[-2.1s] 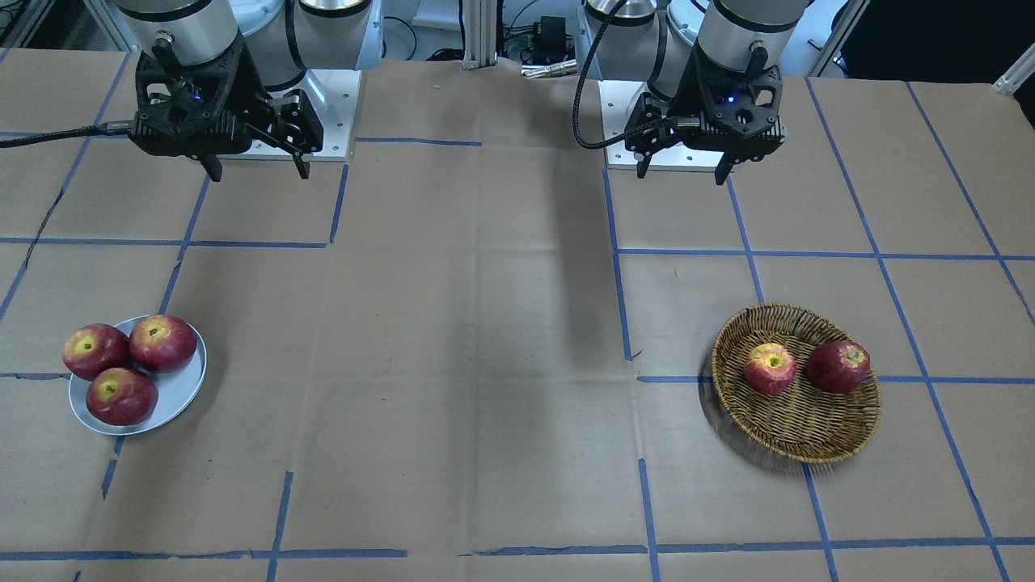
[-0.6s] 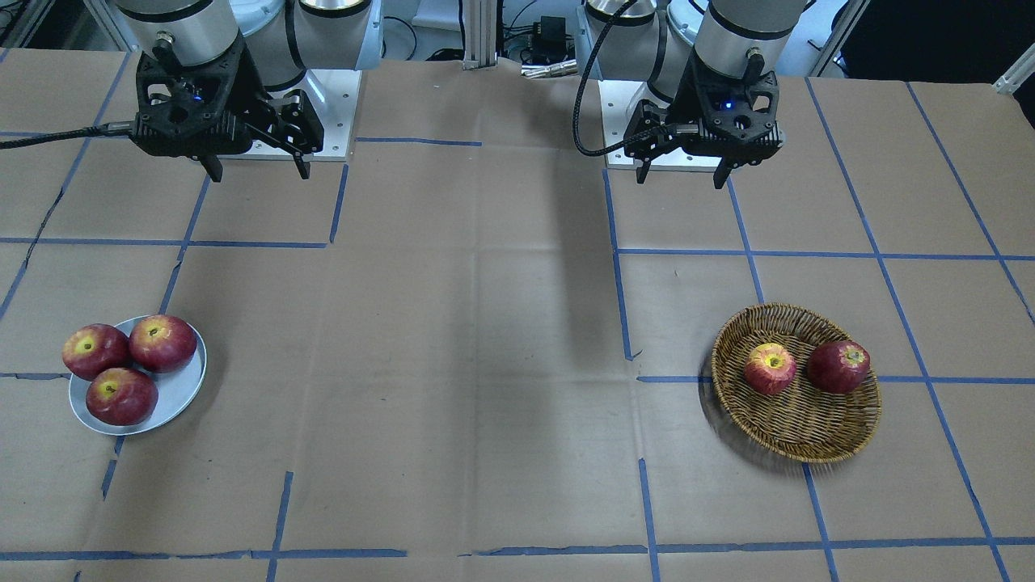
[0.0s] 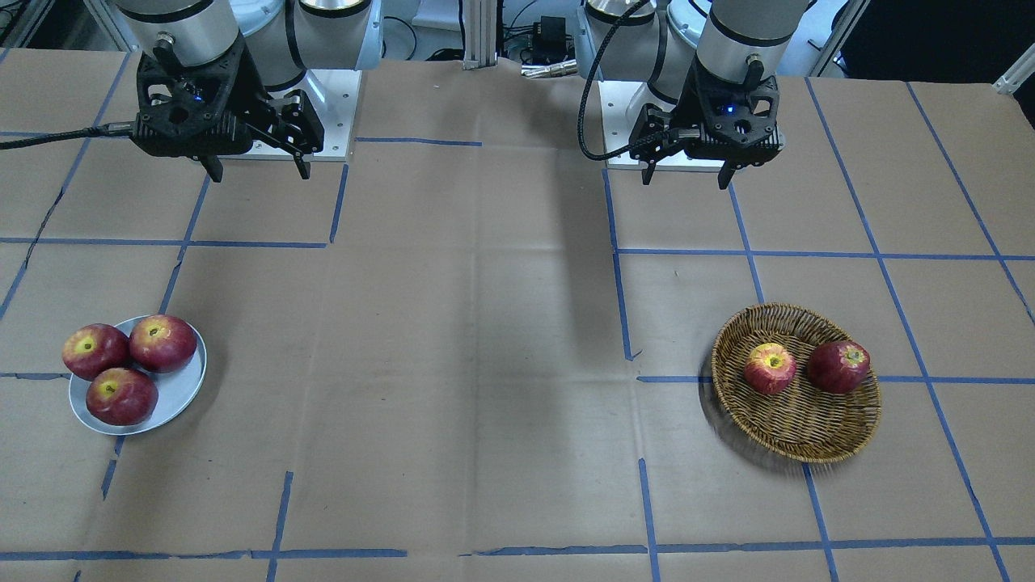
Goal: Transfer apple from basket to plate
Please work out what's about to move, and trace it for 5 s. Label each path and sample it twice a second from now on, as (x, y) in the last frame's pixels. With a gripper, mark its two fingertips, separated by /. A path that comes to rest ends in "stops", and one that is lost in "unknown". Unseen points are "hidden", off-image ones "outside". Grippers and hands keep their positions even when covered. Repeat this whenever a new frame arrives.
red-yellow apple: (770, 369) (770, 369) (770, 369) (770, 369) (770, 369) (770, 369) (771, 368) (777, 361) (686, 349) (566, 339) (518, 351)
robot's left gripper: (718, 186)/(649, 182) (766, 212)/(698, 207) (801, 276)/(735, 267) (809, 341)/(747, 331) (798, 370)/(739, 359) (793, 379)/(736, 369) (787, 383)/(742, 376) (797, 374)/(757, 370) (718, 355)/(674, 353) (569, 349)/(528, 350) (494, 359)/(455, 360)

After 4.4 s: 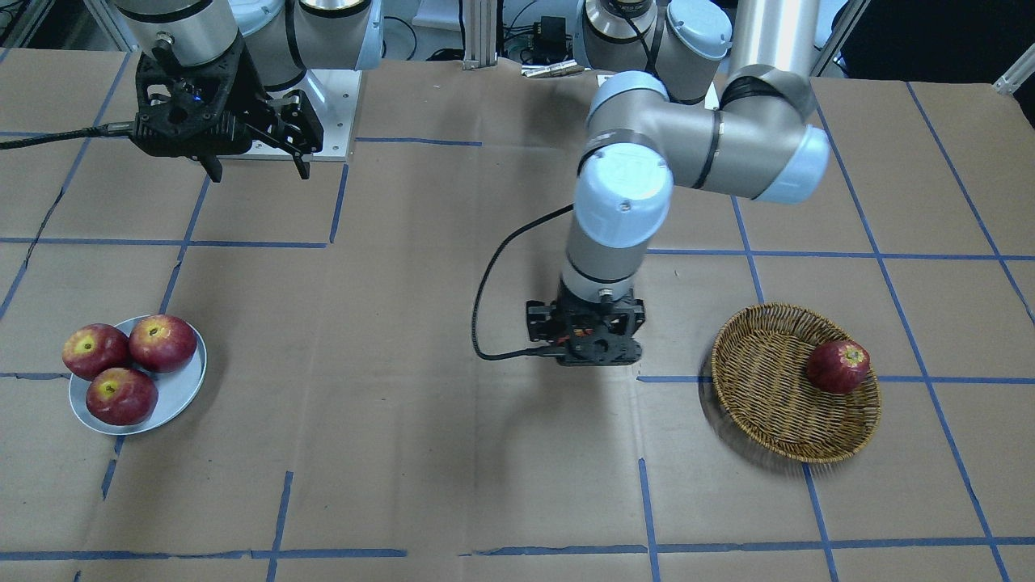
red-yellow apple: (576, 336) (528, 349) (481, 361) (464, 365) stops
robot's left gripper: (599, 347)/(557, 348) (499, 356)/(461, 357) (484, 372)/(448, 373) (485, 373)/(443, 374) (520, 353)/(458, 356) (643, 265)/(571, 264) (739, 178)/(663, 175) (749, 152)/(672, 149) stops
robot's right gripper: (304, 174)/(223, 176) (303, 174)/(223, 176) (303, 174)/(223, 176) (304, 174)/(223, 176) (304, 173)/(223, 176) (305, 174)/(225, 177) (311, 192)/(232, 190) (367, 233)/(291, 229) (446, 290)/(377, 284) (489, 339)/(426, 334) (491, 364)/(433, 359)

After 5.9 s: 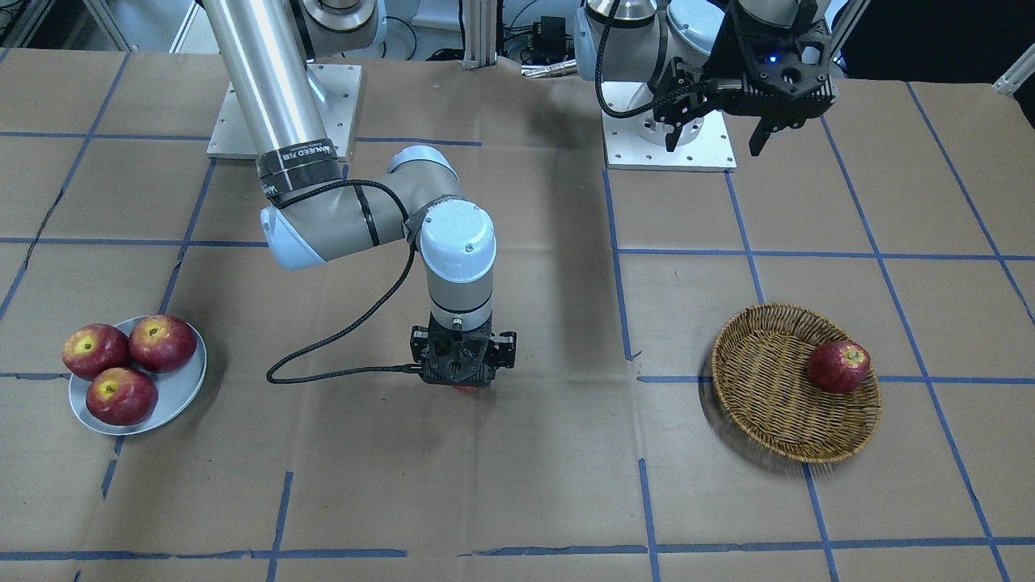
red-yellow apple: (464, 365) (464, 363) (396, 353) (270, 336) (143, 319) (94, 324) (97, 343) stops
robot's right gripper: (489, 372)/(439, 368) (485, 374)/(449, 372) (463, 349)/(421, 346) (316, 317)/(269, 316) (154, 311)/(104, 314) (130, 329)/(83, 333) (126, 343)/(82, 348) (130, 343)/(79, 348) (123, 329)/(51, 336) (122, 271)/(39, 279) (227, 191)/(144, 192)

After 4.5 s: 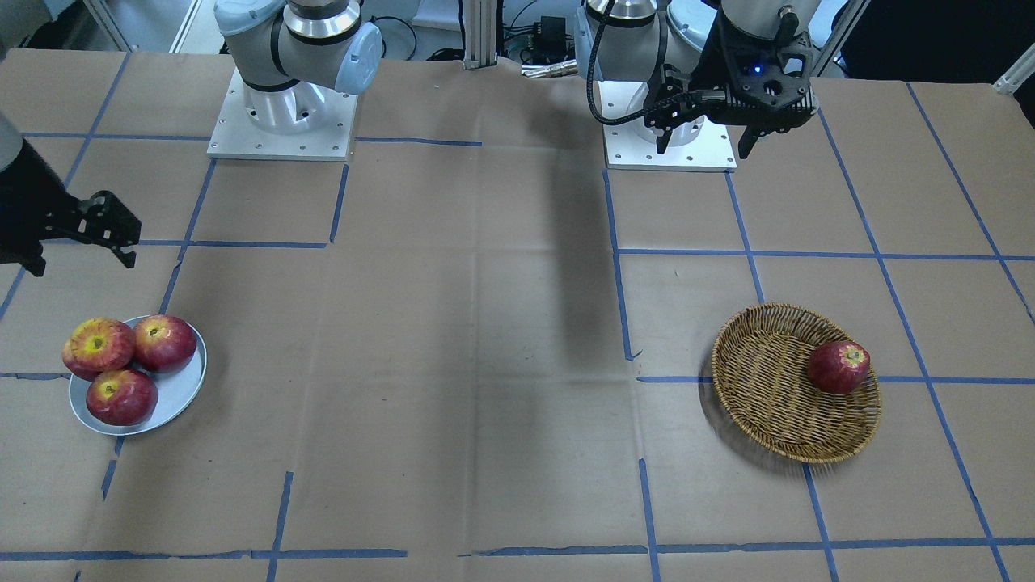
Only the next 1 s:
robot's right gripper: (130, 264)/(46, 270) (237, 187)/(154, 188) (287, 172)/(206, 175)

